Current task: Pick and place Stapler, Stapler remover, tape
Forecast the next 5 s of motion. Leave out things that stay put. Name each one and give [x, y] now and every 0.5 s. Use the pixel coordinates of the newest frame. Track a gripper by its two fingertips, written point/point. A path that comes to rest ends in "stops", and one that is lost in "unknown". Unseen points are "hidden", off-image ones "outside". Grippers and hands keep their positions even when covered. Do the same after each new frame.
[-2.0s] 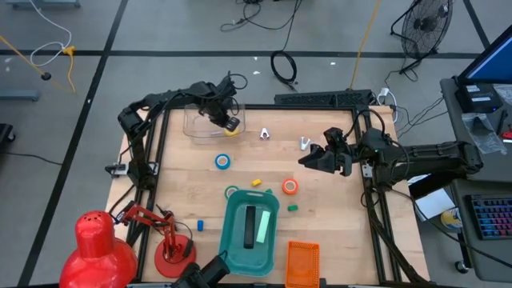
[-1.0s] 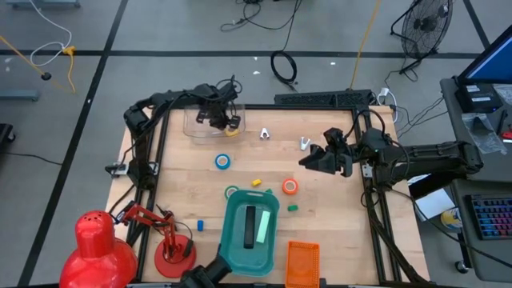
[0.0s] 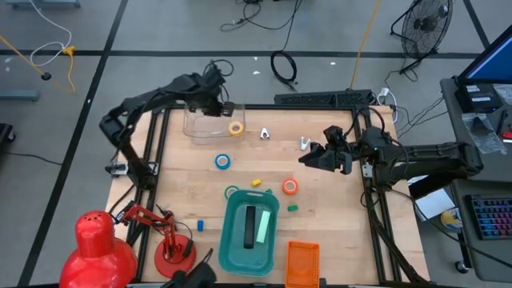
robot's left gripper: [221, 117]/[221, 117] [230, 114]/[230, 114] [234, 114]/[234, 114] [271, 134]/[271, 134] [273, 140]/[273, 140] [270, 137]/[270, 137] [266, 142]/[266, 142] [265, 144]/[265, 144] [267, 149]/[267, 149] stops
robot's right gripper: [305, 163]/[299, 161] [305, 162]/[299, 160] [304, 162]/[299, 161] [304, 162]/[298, 161] [304, 162]/[298, 161] [305, 117]/[303, 118] [302, 117]/[305, 113] [311, 144]/[316, 144] [308, 144]/[314, 144] [304, 141]/[311, 142] [306, 141]/[310, 142]

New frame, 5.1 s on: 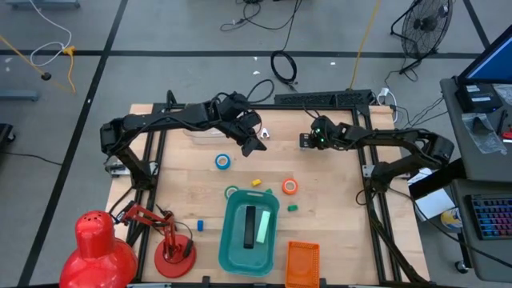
grey staple remover: [305, 144] [303, 146] [303, 188] [303, 230] [304, 256] stops
robot's left gripper: [266, 150]/[266, 150] [265, 151]/[265, 151] [262, 151]/[262, 151] [261, 151]/[261, 151] [264, 161]/[264, 161] [269, 186]/[269, 186] [271, 193]/[271, 193] [273, 177]/[273, 178] [265, 150]/[265, 150] [256, 140]/[256, 140] [249, 132]/[249, 132]
robot's right gripper: [307, 141]/[309, 142] [306, 144]/[306, 144] [299, 162]/[299, 162] [309, 219]/[309, 219] [309, 255]/[309, 255] [307, 248]/[307, 248] [307, 250]/[309, 247] [290, 222]/[293, 217] [293, 183]/[298, 180] [294, 179]/[301, 175] [292, 175]/[299, 171]

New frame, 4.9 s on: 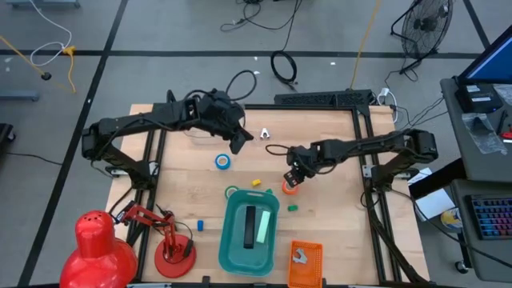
robot's left gripper: [253, 137]/[254, 138] [250, 130]/[251, 131] [254, 127]/[259, 132] [258, 133]/[262, 136] [245, 115]/[248, 120] [233, 114]/[237, 119] [233, 123]/[237, 129] stops
robot's right gripper: [294, 178]/[301, 174] [290, 174]/[298, 171] [290, 174]/[297, 170] [289, 171]/[296, 168] [282, 141]/[289, 140] [271, 144]/[277, 143] [268, 135]/[274, 133] [268, 136]/[274, 135] [266, 134]/[272, 134] stops

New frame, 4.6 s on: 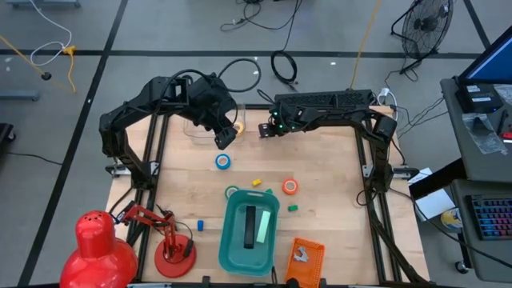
grey staple remover: [302, 254] [302, 254] [302, 254] [303, 252] [304, 256] [304, 281] [307, 276] [307, 274] stops
white staple remover: [263, 134] [263, 134] [263, 134] [263, 134] [262, 135] [262, 136] [262, 137] [266, 131] [270, 125] [278, 140] [292, 187]
robot's left gripper: [233, 126]/[237, 132] [233, 126]/[237, 132] [233, 126]/[237, 132] [233, 126]/[237, 132] [235, 129]/[238, 135] [235, 131]/[238, 138] [235, 131]/[238, 138] [236, 131]/[239, 137] [236, 130]/[239, 137] [240, 128]/[242, 135] [245, 129]/[248, 136]
robot's right gripper: [266, 132]/[268, 132] [266, 133]/[269, 132] [266, 133]/[270, 132] [266, 134]/[268, 134] [267, 134]/[269, 134] [266, 137]/[268, 137] [267, 140]/[267, 140] [271, 135]/[271, 135] [272, 125]/[272, 125] [291, 134]/[291, 134] [308, 179]/[308, 179]

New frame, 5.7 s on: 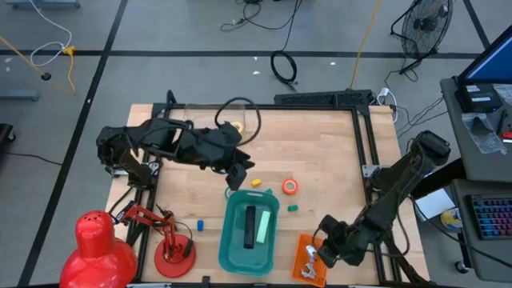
robot's left gripper: [250, 157]/[254, 163] [249, 160]/[253, 167] [248, 163]/[253, 170] [247, 164]/[252, 171] [247, 164]/[252, 170] [223, 159]/[228, 165] [224, 150]/[228, 157] [224, 146]/[228, 153] [221, 136]/[226, 142] [209, 146]/[214, 149] [206, 157]/[211, 160]
robot's right gripper: [320, 253]/[320, 253] [319, 247]/[319, 247] [320, 248]/[320, 247] [317, 252]/[319, 249] [291, 229]/[293, 226] [280, 200]/[281, 198] [290, 176]/[292, 175] [285, 178]/[288, 177] [277, 178]/[278, 178] [277, 174]/[277, 174] [275, 172]/[276, 171]

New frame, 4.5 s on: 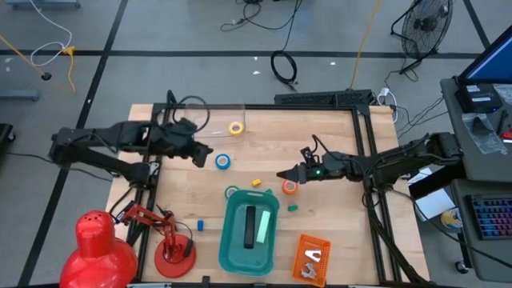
orange tape roll: [290, 186] [290, 186] [290, 186] [290, 186] [290, 186] [290, 186] [290, 186] [290, 186] [290, 186] [283, 181] [263, 170]
robot's left gripper: [209, 146]/[214, 149] [206, 157]/[211, 160] [207, 158]/[216, 163] [211, 156]/[222, 162] [218, 162]/[226, 168] [219, 166]/[227, 172] [220, 170]/[228, 177] [220, 173]/[227, 180] [220, 174]/[228, 180] [219, 175]/[226, 181] [217, 161]/[224, 167]
robot's right gripper: [277, 174]/[277, 174] [275, 172]/[276, 171] [274, 174]/[275, 174] [274, 174]/[274, 174] [302, 182]/[302, 182] [302, 183]/[306, 181] [293, 186]/[302, 183] [294, 183]/[300, 181] [296, 183]/[298, 182] [289, 180]/[290, 180] [270, 167]/[271, 166]

